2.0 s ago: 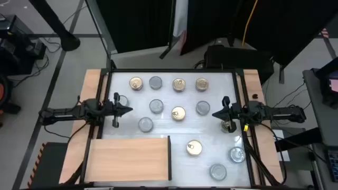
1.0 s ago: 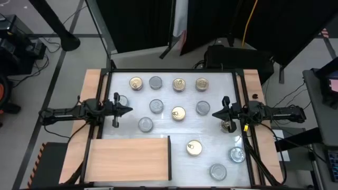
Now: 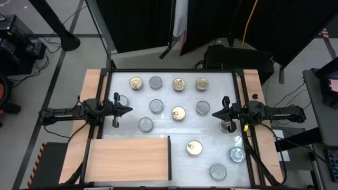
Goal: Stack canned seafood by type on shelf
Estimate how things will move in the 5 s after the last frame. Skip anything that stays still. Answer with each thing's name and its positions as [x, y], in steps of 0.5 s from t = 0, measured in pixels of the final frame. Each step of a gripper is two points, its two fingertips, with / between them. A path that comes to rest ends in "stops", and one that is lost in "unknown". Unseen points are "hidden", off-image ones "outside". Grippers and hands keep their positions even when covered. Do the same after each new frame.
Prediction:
robot's left gripper: [132, 110]/[132, 110] [132, 110]/[132, 110] [132, 110]/[132, 110] [132, 109]/[132, 109] [132, 108]/[132, 108] [132, 108]/[132, 108] [124, 99]/[124, 99] [121, 82]/[121, 82] [142, 76]/[142, 76] [123, 96]/[123, 96] [119, 104]/[119, 104]
robot's right gripper: [212, 115]/[212, 115] [212, 115]/[212, 115] [212, 115]/[212, 115] [212, 115]/[212, 115] [212, 115]/[212, 115] [212, 115]/[212, 115] [212, 112]/[212, 112] [212, 112]/[212, 112] [212, 112]/[212, 112] [212, 111]/[212, 111] [217, 94]/[217, 94]

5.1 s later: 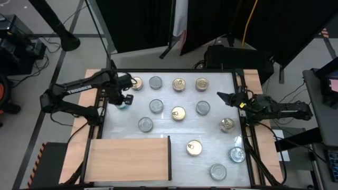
silver can with blue label: [121, 102] [121, 102] [121, 102] [122, 104] [123, 106] [123, 109] [123, 112] [122, 115] [121, 116] [122, 117] [120, 126]
robot's left gripper: [119, 105]/[120, 106] [121, 105]/[122, 105] [123, 106]/[123, 106] [124, 108]/[125, 108] [128, 112]/[128, 112] [129, 105]/[130, 105] [115, 106]/[124, 106] [115, 112]/[126, 112] [117, 115]/[125, 116] [120, 113]/[125, 113] [112, 129]/[115, 131]
robot's right gripper: [216, 93]/[216, 93] [207, 92]/[207, 92] [205, 89]/[205, 89] [205, 87]/[205, 87] [205, 88]/[205, 88] [205, 89]/[205, 89] [205, 90]/[205, 90] [204, 93]/[204, 93] [204, 93]/[204, 93] [204, 93]/[204, 93] [203, 105]/[203, 105]

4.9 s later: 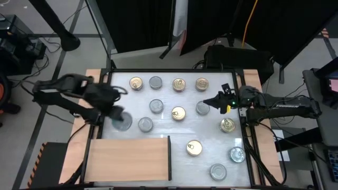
silver can with blue label: [122, 121] [111, 144] hidden [102, 157] [103, 156] [101, 160] [96, 159] [97, 157] stops
robot's left gripper: [118, 121]/[122, 122] [106, 145]/[106, 150] [105, 151]/[103, 157] [103, 154]/[101, 162] [102, 152]/[100, 158] [101, 156]/[97, 162] [98, 156]/[95, 162] [105, 146]/[102, 156] [123, 126]/[127, 133] [136, 99]/[144, 103] [140, 89]/[148, 92]
robot's right gripper: [203, 102]/[203, 102] [205, 113]/[205, 113] [204, 111]/[204, 111] [204, 111]/[204, 111] [204, 111]/[204, 111] [204, 111]/[204, 111] [204, 111]/[204, 111] [204, 111]/[204, 111] [203, 98]/[203, 98] [207, 101]/[207, 101] [178, 90]/[178, 90]

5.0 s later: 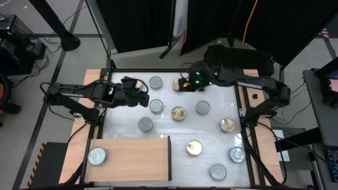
silver can with blue label: [156, 107] [156, 107] [156, 107] [156, 107] [159, 108] [162, 109] stops
robot's left gripper: [140, 89]/[148, 92] [144, 96]/[150, 100] [146, 99]/[150, 103] [143, 103]/[148, 107] [139, 104]/[143, 108] [141, 104]/[145, 107] [141, 107]/[146, 110] [141, 110]/[145, 114] [141, 111]/[145, 118] [153, 96]/[156, 108] [161, 104]/[162, 115]
robot's right gripper: [178, 90]/[178, 90] [170, 101]/[170, 101] [163, 107]/[163, 107] [162, 108]/[162, 108] [170, 110]/[170, 110] [175, 103]/[176, 100] [167, 111]/[169, 102] [167, 114]/[168, 108] stops

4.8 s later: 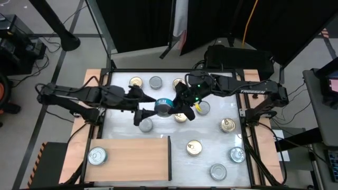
silver can with blue label: [164, 108] [164, 109] [164, 110] [145, 126] [115, 145] [96, 156] [97, 148] [105, 129] [116, 106] [120, 90] [113, 85]
robot's left gripper: [156, 100]/[158, 112] [164, 107]/[165, 116] [164, 109]/[164, 114] [143, 128]/[142, 132] [106, 157]/[105, 161] [91, 159]/[95, 163] [91, 154]/[94, 159] [111, 113]/[110, 119] [123, 83]/[124, 90] [121, 96]/[124, 101] [112, 75]/[115, 82]
robot's right gripper: [168, 112]/[168, 108] [168, 112]/[168, 108] [169, 113]/[168, 109] [178, 117]/[177, 109] [184, 116]/[183, 107] [182, 111]/[183, 102] [178, 103]/[179, 94] [178, 100]/[180, 91] [178, 99]/[181, 91] [179, 93]/[182, 86] [178, 91]/[181, 84]

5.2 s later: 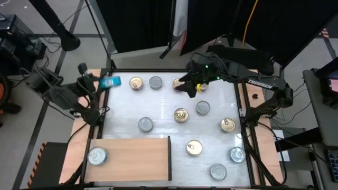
silver can with blue label: [110, 82] [113, 87] [116, 93] [119, 98] [126, 91] [132, 85] [137, 85] [142, 85] [136, 98] [128, 104] [120, 111]
robot's left gripper: [112, 81]/[113, 88] [117, 93]/[118, 100] [118, 94]/[118, 101] [120, 95]/[120, 102] [120, 96]/[122, 104] [106, 110]/[104, 116] [127, 131]/[125, 136] [131, 96]/[132, 99] [107, 87]/[106, 89] [101, 106]/[98, 107] [100, 110]/[98, 110]
robot's right gripper: [175, 89]/[177, 81] [140, 95]/[139, 80] [126, 104]/[125, 89] [126, 102]/[125, 93] [126, 99]/[125, 93] [141, 90]/[140, 84] [150, 84]/[149, 78] [150, 84]/[149, 78] [141, 103]/[139, 97] [123, 111]/[122, 105] [125, 113]/[123, 108]

